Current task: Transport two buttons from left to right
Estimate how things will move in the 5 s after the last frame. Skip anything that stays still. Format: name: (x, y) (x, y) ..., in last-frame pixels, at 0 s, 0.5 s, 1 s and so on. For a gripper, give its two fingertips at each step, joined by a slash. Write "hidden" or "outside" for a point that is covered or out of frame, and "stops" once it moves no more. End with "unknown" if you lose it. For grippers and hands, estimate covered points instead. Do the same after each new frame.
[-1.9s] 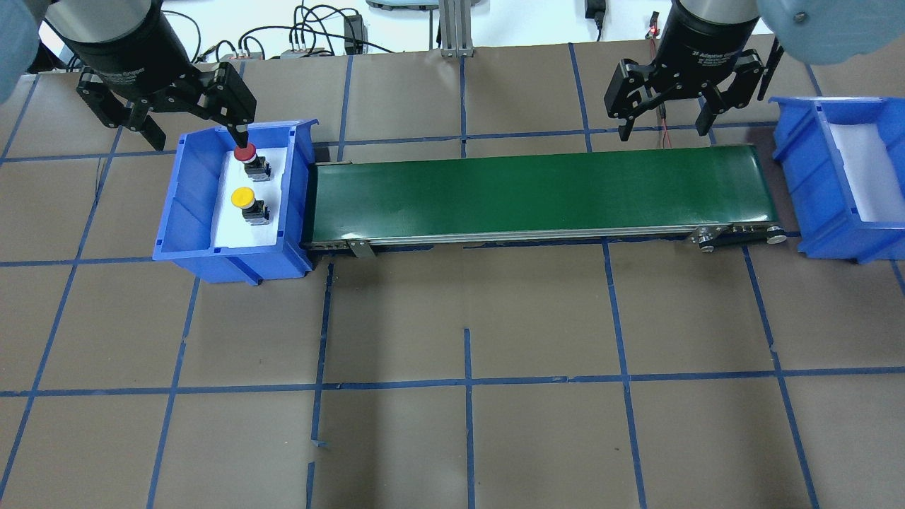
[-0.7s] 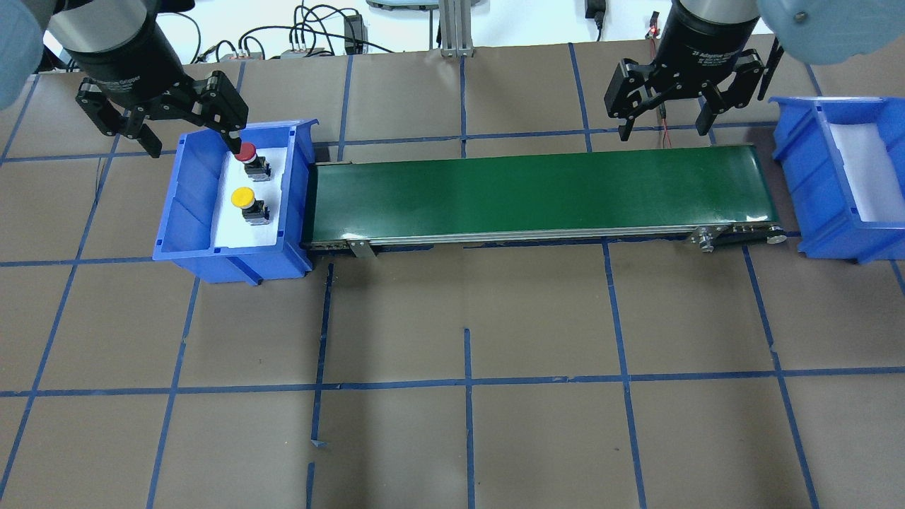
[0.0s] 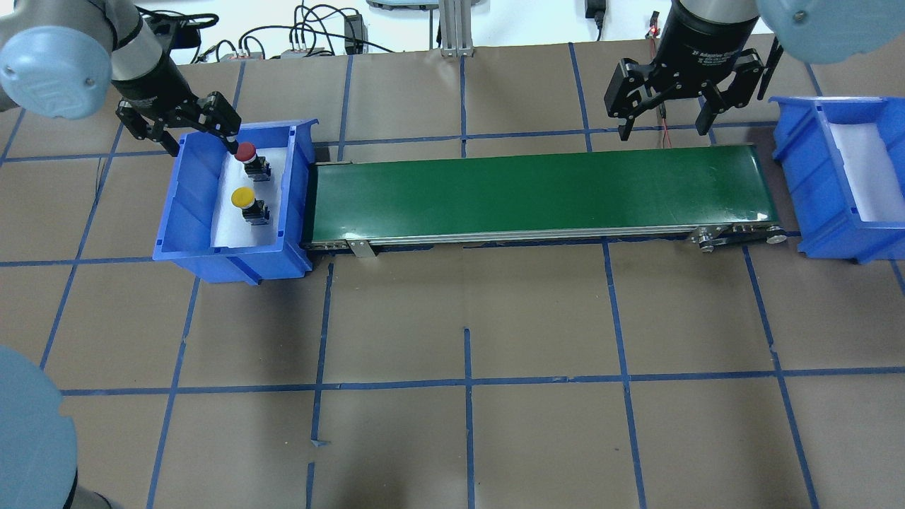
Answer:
yellow push button: (250, 206) (250, 206) (250, 206) (250, 206) (249, 205) (239, 184) (232, 139) (302, 149) (355, 163) (364, 179) (369, 187)
robot's left gripper: (178, 150)/(232, 148) (200, 168)/(249, 165) (213, 188)/(261, 184) (224, 198)/(269, 193) (232, 204)/(261, 201) (228, 190)/(250, 187) (221, 138)/(245, 135) (295, 140)/(320, 138) (343, 161)/(367, 158) (350, 178)/(373, 175) (349, 183)/(378, 179)

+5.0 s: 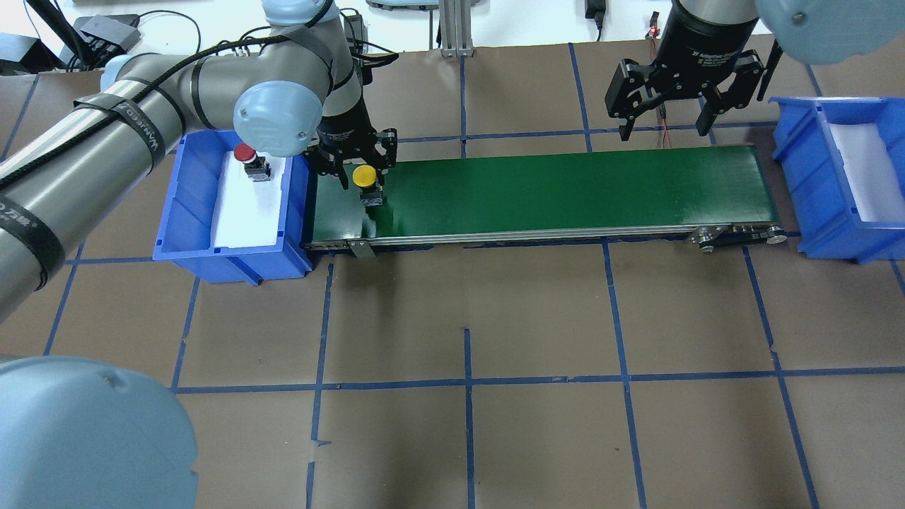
yellow push button: (369, 187) (376, 185) (385, 184) (393, 184) (401, 184) (408, 183) (415, 182) (423, 182) (431, 182) (439, 181) (446, 181)
red push button: (252, 163) (252, 163) (252, 163) (252, 163) (252, 163) (252, 163) (249, 160) (240, 143) (276, 135) (324, 145) (344, 162)
robot's left gripper: (350, 183)/(378, 179) (319, 158)/(373, 150) (244, 126)/(297, 117) (210, 129)/(260, 123) (212, 145)/(260, 141) (223, 161)/(267, 157) (234, 160)/(258, 158) (229, 145)/(250, 143) (249, 125)/(272, 124) (322, 150)/(345, 148) (331, 162)/(354, 160)
robot's right gripper: (626, 136)/(697, 132) (627, 136)/(698, 131) (640, 136)/(708, 125) (681, 140)/(729, 107) (702, 145)/(709, 98) (705, 150)/(692, 102) (715, 149)/(696, 102) (712, 144)/(703, 95) (666, 135)/(699, 93) (633, 129)/(693, 105) (627, 127)/(692, 111)

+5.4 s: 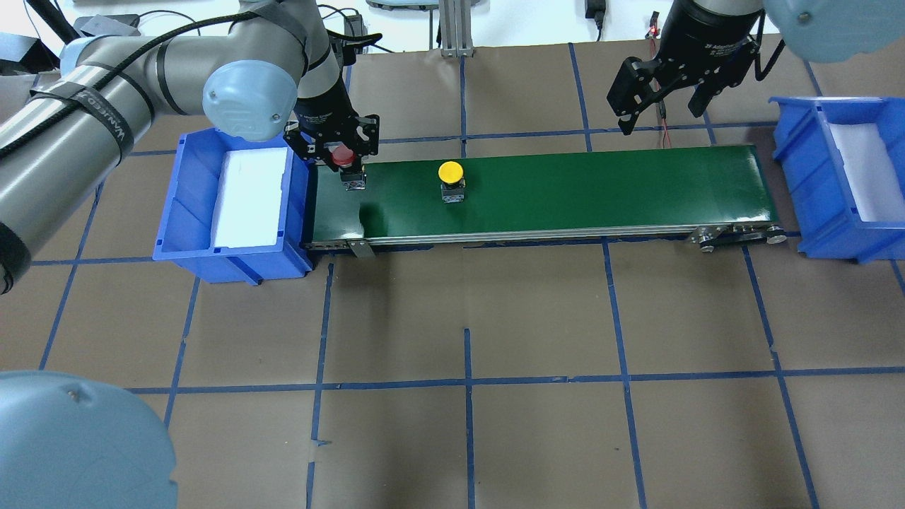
yellow push button: (451, 181) (460, 181) (467, 181) (475, 180) (484, 180) (492, 180) (500, 180) (508, 180) (515, 179) (522, 178) (530, 178)
red push button: (349, 168) (354, 173) (366, 175) (374, 175) (381, 175) (389, 174) (397, 174) (405, 174) (412, 174) (419, 174) (427, 173)
robot's left gripper: (337, 168)/(359, 166) (343, 174)/(364, 172) (334, 168)/(371, 165) (295, 148)/(351, 142) (224, 142)/(288, 136) (193, 163)/(264, 159) (195, 159)/(267, 155) (192, 156)/(265, 151) stops
robot's right gripper: (626, 130)/(691, 113) (626, 130)/(691, 113) (626, 130)/(690, 114) (625, 131)/(689, 115) (626, 131)/(688, 113) (659, 128)/(705, 92) (699, 137)/(711, 91) (709, 158)/(700, 114) (706, 167)/(696, 123) stops

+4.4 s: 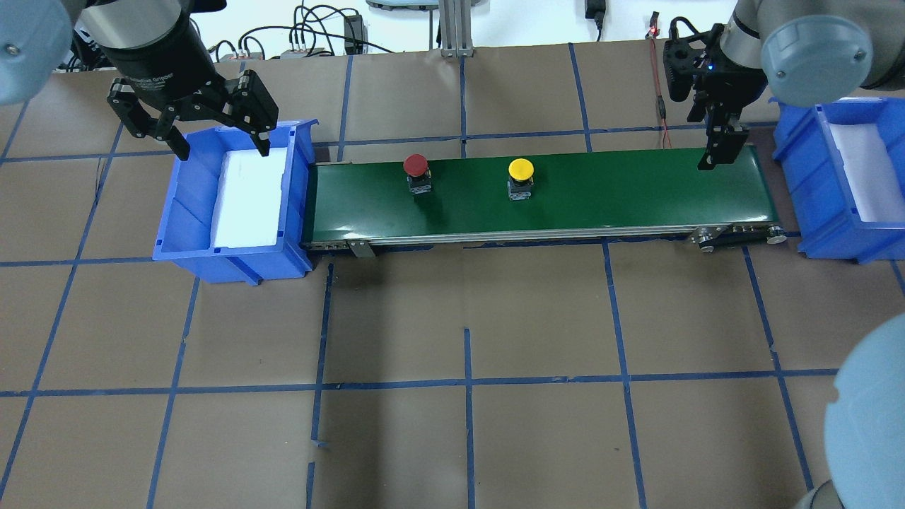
yellow push button: (520, 178) (528, 178) (537, 178) (544, 178) (552, 177) (558, 177) (564, 177) (573, 177) (580, 177) (588, 176) (596, 175)
red push button: (417, 174) (425, 173) (433, 173) (440, 173) (447, 173) (453, 173) (460, 173) (469, 173) (477, 172) (484, 171) (491, 171)
robot's right gripper: (704, 166)/(695, 122) (702, 169)/(692, 125) (696, 176)/(685, 133) (694, 179)/(679, 134) (688, 185)/(673, 140) (686, 183)/(671, 138) (684, 182)/(672, 136) (682, 183)/(670, 137) (681, 184)/(670, 138) (669, 191)/(660, 145) (660, 204)/(654, 160)

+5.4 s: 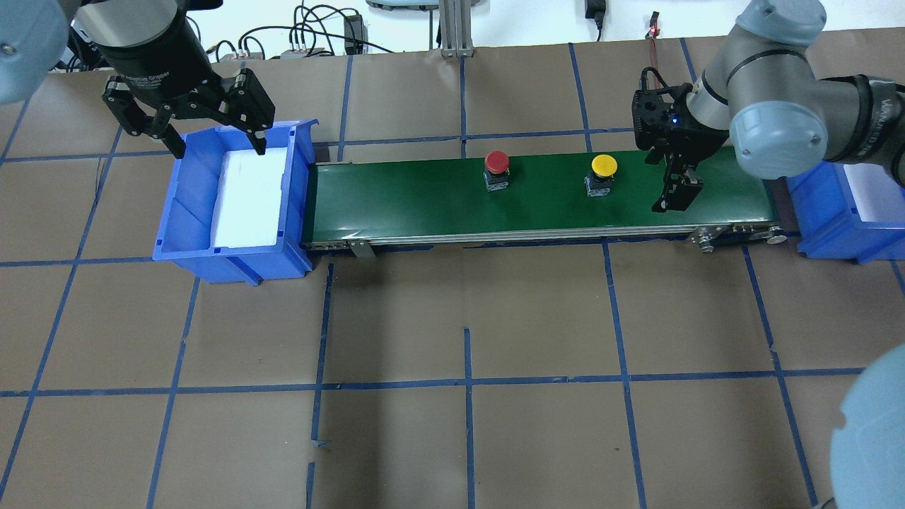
yellow push button: (602, 175) (609, 175) (617, 174) (623, 174) (629, 174) (637, 173) (650, 168) (749, 137) (847, 107) (879, 133) (873, 164)
red push button: (496, 171) (503, 171) (511, 170) (519, 170) (525, 170) (531, 168) (539, 168) (545, 168) (551, 167) (559, 167) (566, 167)
robot's right gripper: (658, 209)/(652, 164) (657, 205)/(651, 161) (650, 203)/(643, 158) (646, 203)/(639, 158) (645, 204)/(638, 159) (643, 200)/(637, 161) (649, 177)/(646, 159) (733, 121)/(732, 102) (855, 102)/(856, 82) (880, 140)/(881, 122) (874, 172)/(874, 155)

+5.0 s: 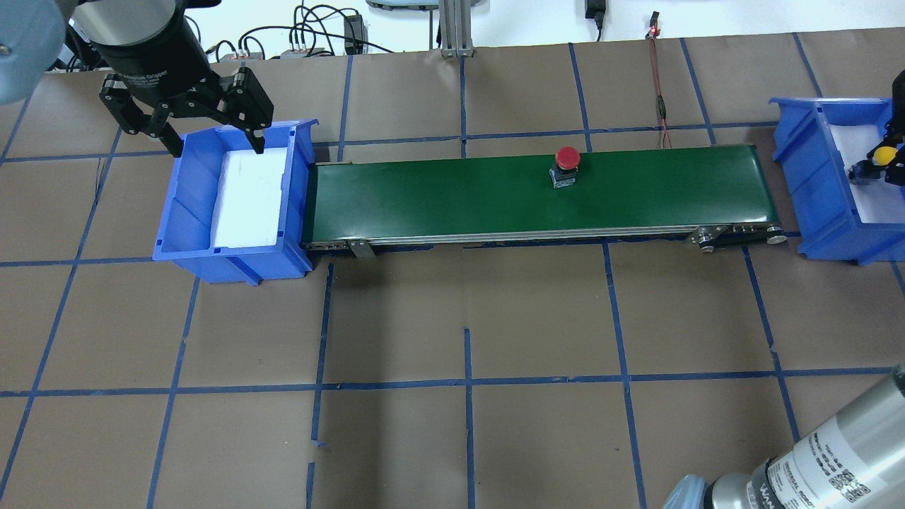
red push button: (566, 167) (572, 167) (579, 166) (586, 165) (592, 165) (600, 165) (607, 164) (614, 164) (621, 164) (629, 164) (635, 164)
robot's right gripper: (874, 172)/(874, 155) (889, 172)/(888, 130) (848, 134)/(840, 86) (762, 141)/(747, 95) (718, 162)/(701, 117) (683, 165)/(667, 120) (679, 167)/(664, 122) (675, 178)/(662, 133) (674, 179)/(663, 134) (671, 180)/(661, 134) (662, 180)/(653, 135)

